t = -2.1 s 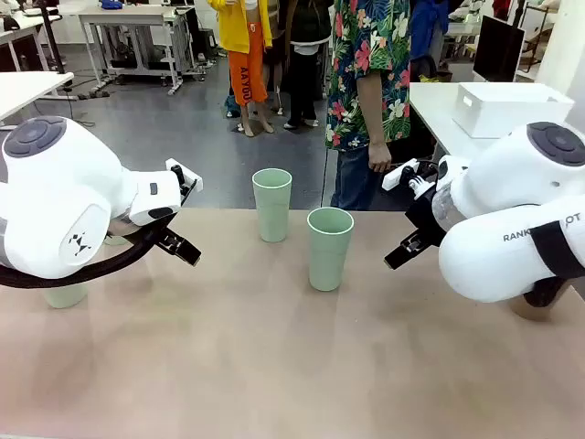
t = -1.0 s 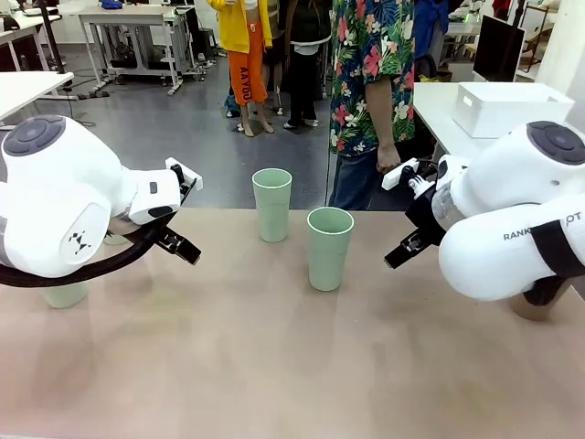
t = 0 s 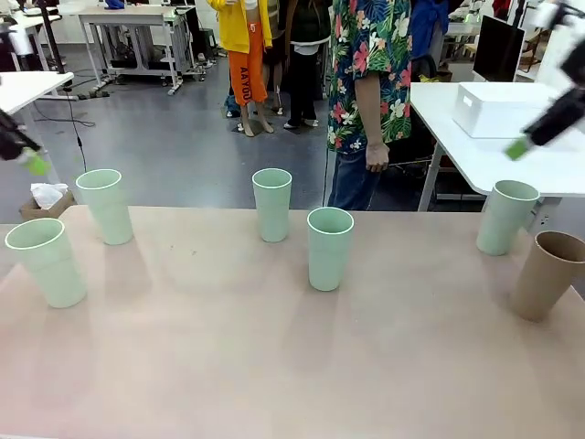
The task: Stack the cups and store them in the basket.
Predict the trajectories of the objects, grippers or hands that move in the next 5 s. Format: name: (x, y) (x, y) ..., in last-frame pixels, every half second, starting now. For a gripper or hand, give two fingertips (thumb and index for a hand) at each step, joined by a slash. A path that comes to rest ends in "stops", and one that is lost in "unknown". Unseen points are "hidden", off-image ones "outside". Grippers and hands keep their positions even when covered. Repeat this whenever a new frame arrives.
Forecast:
hand on the left: (367, 168)/(373, 170) (369, 168)/(374, 170) (370, 168)/(375, 170) (370, 167)/(376, 170) (370, 168)/(376, 171) (370, 168)/(376, 171) (371, 168)/(377, 171) (370, 168)/(376, 170) (363, 165)/(369, 168) (339, 163)/(345, 166) (315, 170)/(319, 174)
robot's left gripper: (50, 172)/(43, 152) outside (20, 195)/(32, 166) (29, 190)/(39, 159) (29, 191)/(39, 158) (24, 199)/(34, 165) stops
robot's right gripper: (520, 138)/(501, 155) outside outside outside outside stops

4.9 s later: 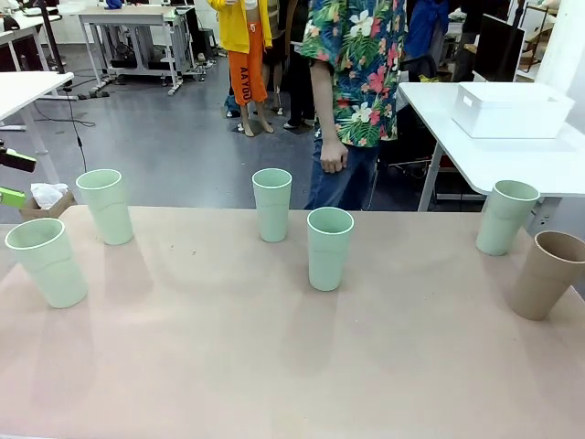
hand on the left: (322, 167)/(327, 171) (287, 180)/(286, 184) (261, 188)/(255, 192) (249, 190)/(241, 193) (241, 194)/(233, 195) (236, 197)/(228, 198) (234, 197)/(226, 198) (244, 195)/(237, 197) (249, 194)/(241, 196) stops
hand on the right: outside outside (347, 170)/(351, 172) (340, 182)/(344, 185) (340, 186)/(344, 189) (343, 186)/(347, 189) (341, 187)/(345, 190) stops
robot's left gripper: (23, 200)/(34, 166) (23, 200)/(34, 166) (23, 200)/(34, 166) (23, 200)/(34, 166) (23, 200)/(34, 166) (23, 200)/(34, 166) (23, 200)/(34, 166) (20, 197)/(31, 164) outside/(10, 171) outside outside/(15, 217)
robot's right gripper: outside outside outside outside outside outside outside outside outside outside (583, 223)/outside

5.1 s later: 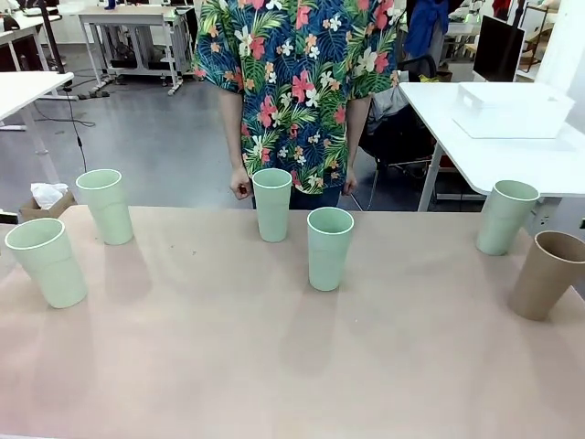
green cup: (49, 262) (49, 262) (49, 262) (49, 262) (49, 262) (49, 262) (49, 262) (52, 262) (55, 261) (58, 260) (61, 260)
robot's left gripper: outside/(17, 219) outside/(18, 220) (11, 260)/(27, 230) (19, 262)/(34, 234) (25, 263)/(40, 235) (22, 268)/(43, 240) (23, 272)/(48, 244) (29, 277)/(56, 249) (36, 277)/(64, 249) (42, 280)/(71, 251) (51, 277)/(78, 248)
robot's right gripper: (583, 225)/outside (582, 227)/outside (576, 240)/outside (564, 254)/outside (558, 255)/(583, 284) (555, 257)/(581, 286) (552, 260)/(580, 289) (548, 264)/(577, 293) (541, 267)/(570, 295) (531, 264)/(559, 290) (522, 262)/(550, 286)

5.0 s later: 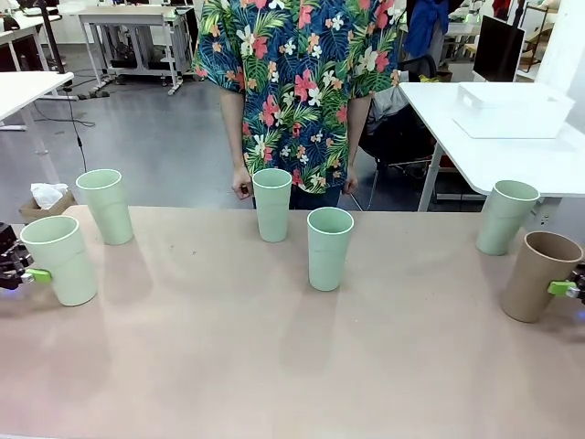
green cup: (61, 260) (65, 260) (68, 261) (69, 261) (69, 258) (74, 238) (87, 205) (90, 204) (94, 203) stops
brown cup: (539, 276) (538, 276) (537, 275) (536, 276) (536, 275) (532, 260) (515, 223) (510, 220) (505, 217) stops
robot's left gripper: (51, 277)/(78, 248) (64, 280)/(91, 251) (69, 282)/(96, 252) (81, 273)/(95, 256) (72, 279)/(95, 253) (81, 251)/(103, 225) (94, 222)/(116, 192) (96, 219)/(115, 191) (109, 219)/(125, 193) stops
robot's right gripper: (522, 262)/(550, 286) (518, 262)/(544, 285) (515, 262)/(541, 286) (515, 266)/(529, 281) (515, 265)/(537, 288) (512, 243)/(532, 268) (489, 204)/(501, 229) (486, 201)/(495, 226) stops

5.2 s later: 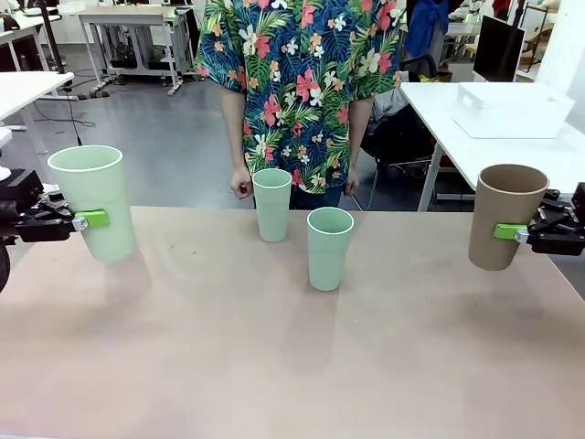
green cup: hidden hidden hidden hidden (9, 31) (57, 53) (67, 97) (78, 142) (85, 168) stops
green cup: hidden hidden hidden hidden (572, 35) (555, 60) (539, 109) (523, 157) (513, 187) stops
green cup: (272, 205) (272, 205) (272, 205) (272, 205) (272, 205) (272, 205) (272, 205) (272, 205) (272, 205) (272, 205) (263, 183)
green cup: (328, 249) (328, 249) (328, 249) (328, 249) (328, 249) (328, 249) (328, 249) (328, 249) (328, 249) (328, 249) (351, 193)
hand on the left: (250, 192)/(243, 194) (195, 191)/(178, 188) (140, 190)/(112, 182) (128, 190)/(97, 180) (42, 9)/(9, 7) (88, 16)/(13, 7) (101, 56)/(16, 53) (114, 96)/(18, 99) (198, 122)/(131, 116) (275, 160)/(236, 173) (274, 145)/(235, 160)
hand on the right: (345, 191)/(349, 194) (408, 189)/(436, 189) (471, 187)/(524, 184) (487, 186)/(544, 178) (543, 14)/(581, 5) (527, 27)/(583, 18) (508, 69)/(574, 56) (488, 111)/(564, 93) (399, 150)/(460, 161) (333, 197)/(365, 217) (354, 146)/(380, 167)

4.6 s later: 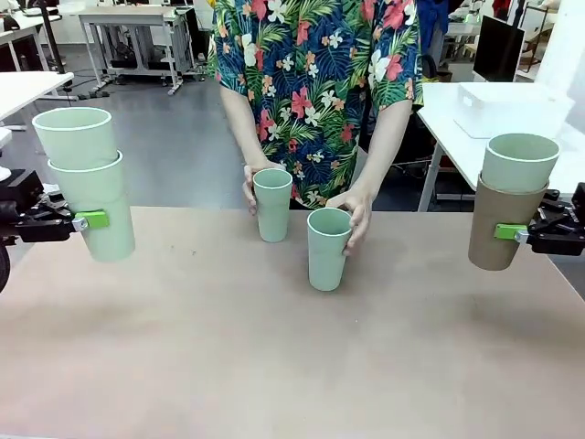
green cup: (272, 205) (261, 177) (172, 77) (87, 49) (65, 97) (69, 113) (74, 128) (76, 134) stops
green cup: (328, 249) (357, 179) (471, 93) (531, 85) (530, 131) (527, 142) (523, 152) stops
hand on the left: (284, 169)/(249, 188) (272, 139)/(232, 153) (200, 49)/(136, 54) (121, 19)/(46, 25) (107, 81)/(30, 76) (156, 128)/(108, 126) (205, 176)/(186, 176) (250, 188)/(244, 190) (246, 188)/(240, 190) (243, 192)/(236, 193) (240, 194)/(234, 195)
hand on the right: (326, 207)/(353, 226) (361, 130)/(386, 152) (448, 55)/(515, 57) (497, 56)/(580, 21) (486, 109)/(568, 63) (443, 145)/(495, 121) (401, 182)/(422, 179) (346, 190)/(350, 193) (343, 186)/(347, 189) (338, 178)/(341, 182) (340, 179)/(344, 184)

